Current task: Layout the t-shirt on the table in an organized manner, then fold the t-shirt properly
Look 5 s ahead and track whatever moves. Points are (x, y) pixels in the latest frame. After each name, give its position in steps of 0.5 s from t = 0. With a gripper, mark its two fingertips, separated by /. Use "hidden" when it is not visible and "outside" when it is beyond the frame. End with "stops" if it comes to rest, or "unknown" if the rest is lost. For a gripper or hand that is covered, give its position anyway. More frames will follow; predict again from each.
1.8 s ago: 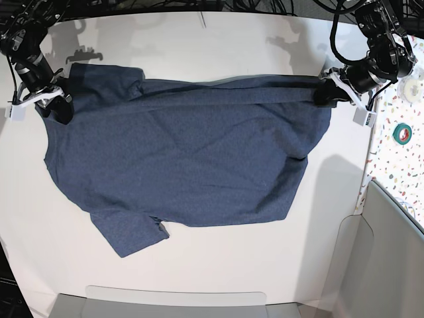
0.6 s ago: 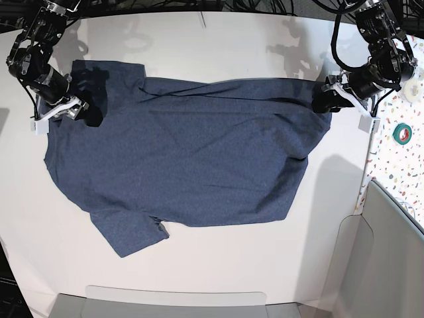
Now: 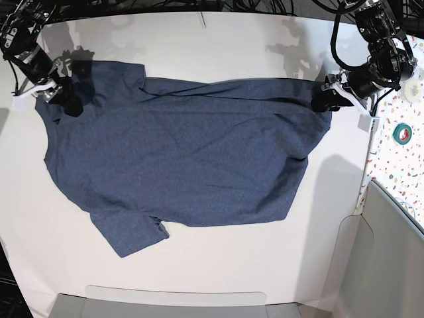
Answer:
left gripper: (76, 116)/(81, 112) (78, 82)/(83, 78) (69, 80)/(75, 76) (66, 81)/(71, 79) (82, 101)/(87, 97) (98, 120)/(103, 116) (129, 147)/(134, 142) (122, 155)/(127, 150) (92, 134)/(98, 130) (60, 93)/(65, 90) (38, 82)/(48, 70)
right gripper: (312, 104)/(315, 111) (312, 104)/(315, 111) (312, 104)/(315, 110) (311, 103)/(315, 110) (312, 104)/(315, 110) (312, 104)/(315, 111) (312, 102)/(315, 108) (311, 99)/(314, 106) (310, 96)/(314, 103) (310, 94)/(313, 100) (309, 91)/(313, 97)

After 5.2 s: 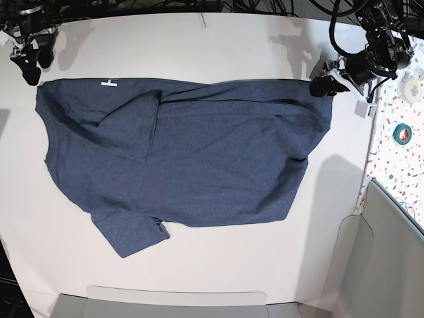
navy blue t-shirt: (177, 154) (177, 154) (177, 154) (177, 154) (177, 154) (177, 154) (177, 154) (177, 154) (177, 154) (178, 152) (182, 137)
left gripper: (33, 85)/(46, 68) (37, 67)/(50, 46) (38, 77)/(51, 52) (37, 101)/(48, 76) (40, 111)/(48, 94) (46, 116)/(50, 112) (46, 115)/(51, 111) (46, 114)/(51, 111) (46, 114)/(50, 111) (47, 111)/(52, 108) (47, 87)/(52, 84)
right gripper: (309, 89)/(313, 95) (309, 89)/(312, 95) (305, 84)/(309, 91) (305, 82)/(309, 89) (303, 81)/(306, 87) (303, 80)/(306, 87) (308, 84)/(311, 90) (317, 90)/(322, 96) (312, 103)/(317, 109) (312, 99)/(316, 105) (322, 77)/(327, 84)

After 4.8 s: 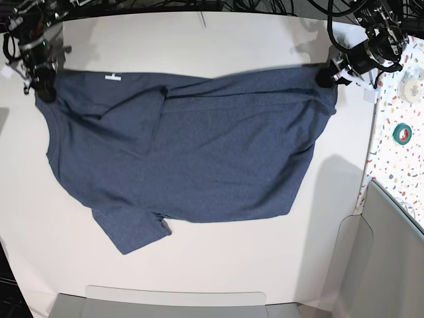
navy blue t-shirt: (182, 148) (184, 121) (180, 106) (182, 104) stops
left gripper: (48, 102)/(54, 99) (45, 66)/(50, 62) (38, 53)/(44, 50) (41, 62)/(47, 59) (43, 63)/(50, 58) (32, 56)/(42, 45) (0, 50)/(1, 40) outside (15, 172)/(22, 166) (134, 177)/(138, 172) (215, 163)/(218, 158)
right gripper: (316, 81)/(321, 87) (332, 72)/(337, 79) (324, 51)/(329, 58) (324, 41)/(328, 47) (322, 41)/(327, 47) (322, 42)/(327, 48) (334, 48)/(339, 54) (372, 97)/(376, 102) (323, 150)/(326, 157) (314, 143)/(317, 149) (313, 141)/(315, 148)

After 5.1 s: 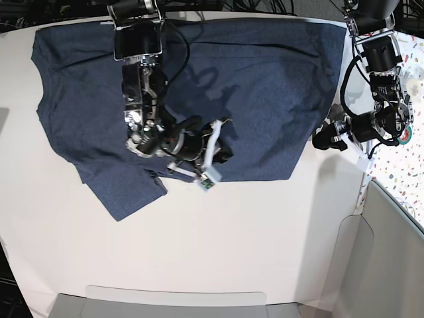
navy blue t-shirt: (183, 103) (183, 103) (183, 104) (182, 105) (182, 105) (182, 105) (181, 105) (178, 106) (176, 106) stops
left gripper: (229, 160)/(232, 154) (273, 144)/(274, 137) (272, 144)/(274, 137) (271, 144)/(273, 138) (271, 144)/(272, 138) (271, 144)/(272, 138) (271, 145)/(272, 138) (270, 145)/(271, 138) stops
right gripper: (313, 141)/(315, 148) (311, 142)/(313, 148) (291, 149)/(293, 156) (271, 157)/(273, 164) (280, 149)/(282, 155) (312, 130)/(314, 136) (306, 131)/(308, 137) (291, 131)/(293, 138) (277, 138)/(279, 145) (267, 154)/(270, 159) (272, 152)/(274, 158)

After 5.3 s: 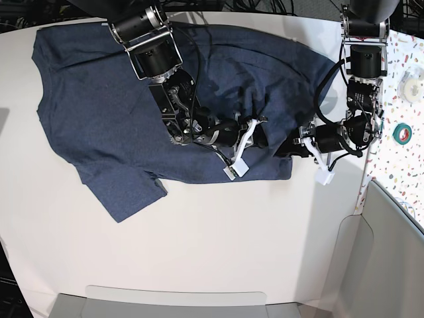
left gripper: (268, 144)/(269, 137) (269, 144)/(270, 137) (270, 144)/(272, 138) (272, 144)/(273, 138) (256, 163)/(257, 157) (251, 164)/(253, 158) (254, 138)/(256, 132) (246, 121)/(248, 115) (243, 116)/(244, 110) stops
right gripper: (274, 152)/(277, 157) (293, 155)/(296, 161) (312, 159)/(315, 166) (331, 163)/(335, 170) (344, 145)/(347, 152) (345, 132)/(349, 139) (343, 129)/(346, 135) (342, 130)/(345, 136) (327, 147)/(330, 154) (299, 152)/(302, 159) (294, 150)/(297, 157)

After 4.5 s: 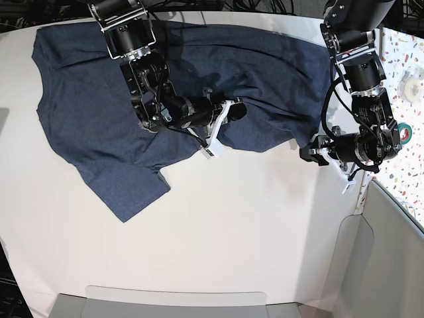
left gripper: (244, 114)/(246, 108) (245, 116)/(247, 110) (246, 117)/(247, 111) (246, 118)/(247, 112) (246, 118)/(247, 112) (246, 119)/(247, 113) (246, 119)/(247, 114) (246, 120)/(247, 114) (246, 120)/(247, 114) (242, 128)/(243, 122) (191, 192)/(194, 186)
right gripper: (299, 152)/(303, 159) (295, 150)/(298, 157) (291, 153)/(294, 161) (287, 163)/(290, 171) (283, 163)/(285, 171) (286, 153)/(289, 160) (289, 142)/(292, 149) (297, 143)/(300, 150) (314, 167)/(316, 174) (314, 163)/(316, 170) (305, 162)/(308, 170)

